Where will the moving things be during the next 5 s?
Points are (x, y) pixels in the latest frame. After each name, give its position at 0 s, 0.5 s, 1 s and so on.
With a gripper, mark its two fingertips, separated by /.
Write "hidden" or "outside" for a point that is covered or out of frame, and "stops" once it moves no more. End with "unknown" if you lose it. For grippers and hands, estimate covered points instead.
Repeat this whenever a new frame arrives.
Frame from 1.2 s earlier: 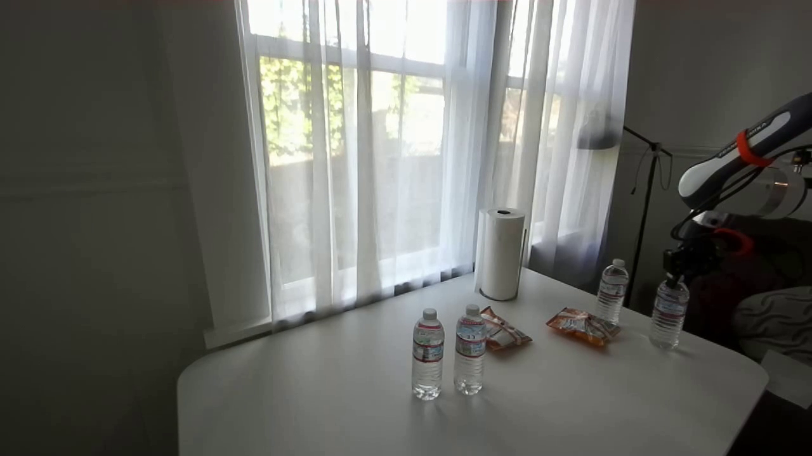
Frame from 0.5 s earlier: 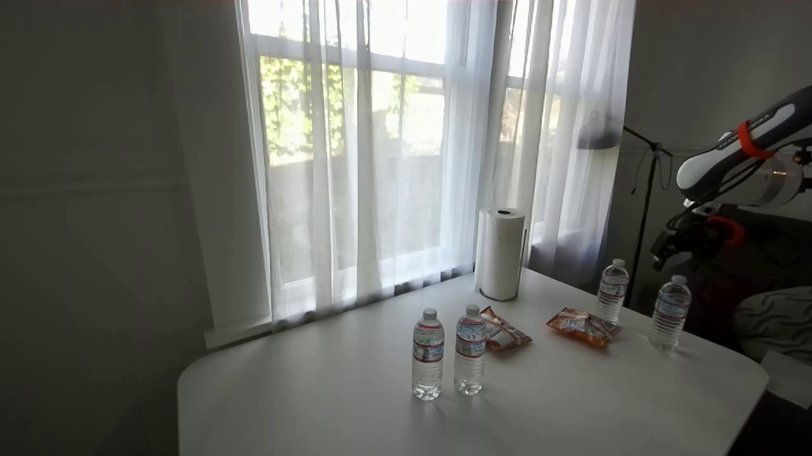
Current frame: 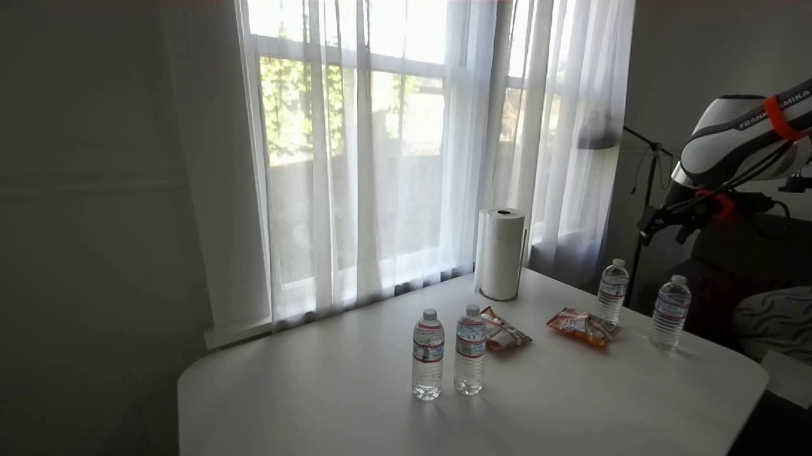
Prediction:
orange snack bag: (500, 329) (500, 329) (500, 329) (500, 329) (500, 329) (500, 330) (501, 330) (504, 328) (536, 324) (575, 323) (620, 328)
gripper: (679, 242)/(646, 245) (630, 246)/(599, 250) (583, 275)/(554, 281) (545, 295)/(519, 301) (521, 310)/(497, 317) (510, 322)/(493, 328) (503, 325)/(499, 327) (505, 321)/(505, 321) (532, 314)/(532, 314) (585, 311)/(585, 311) (633, 315)/(633, 315)

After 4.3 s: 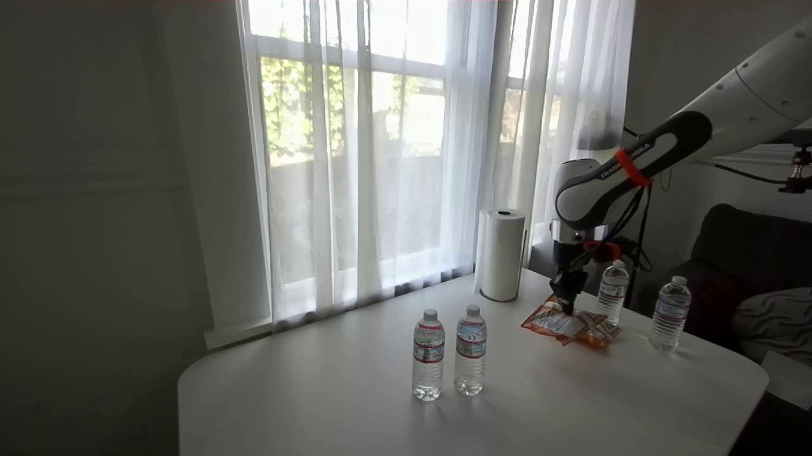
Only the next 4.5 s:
orange snack bag: (560, 322) (605, 327) (651, 332) (662, 339) (661, 346) (660, 360) stops
gripper: (567, 311)/(567, 311) (619, 312)/(618, 312) (655, 320)/(655, 320) (666, 327)/(666, 327) (665, 335)/(664, 336) (664, 329)/(655, 338) (662, 303)/(648, 318) (666, 258)/(649, 272) (678, 219)/(654, 229) (681, 209)/(650, 214)

